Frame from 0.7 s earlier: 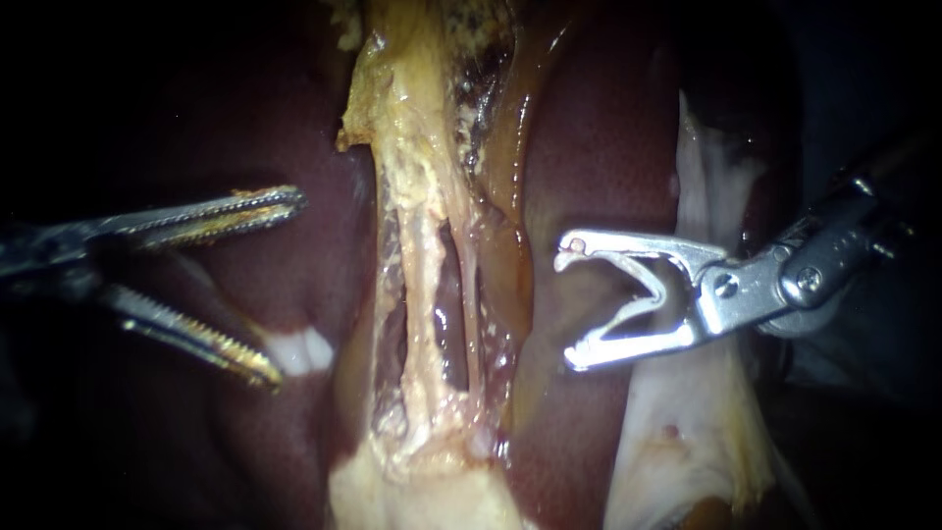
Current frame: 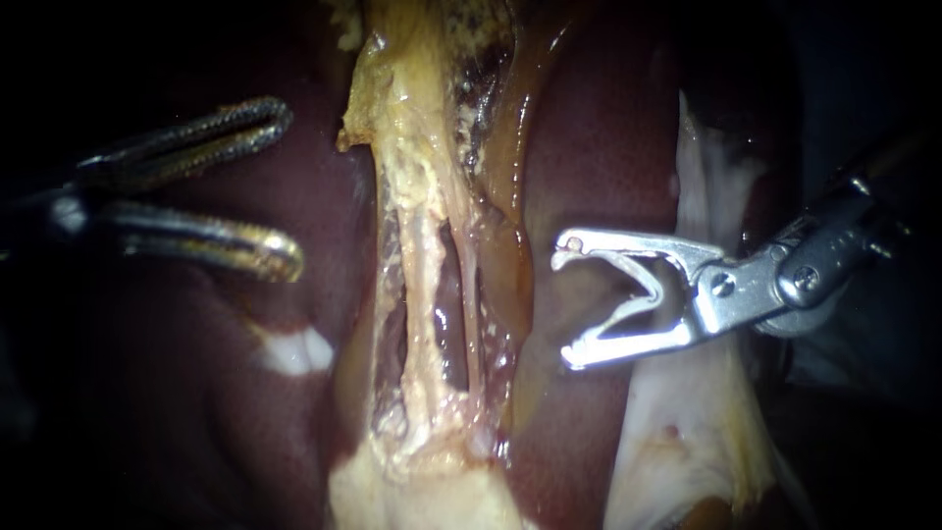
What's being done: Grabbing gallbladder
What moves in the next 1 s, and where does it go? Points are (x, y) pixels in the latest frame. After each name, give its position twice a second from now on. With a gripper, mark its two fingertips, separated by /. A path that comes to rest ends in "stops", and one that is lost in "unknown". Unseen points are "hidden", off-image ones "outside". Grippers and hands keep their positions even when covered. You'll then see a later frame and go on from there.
left gripper: (284, 112)/(299, 265) (348, 60)/(379, 157) (396, 80)/(408, 106)

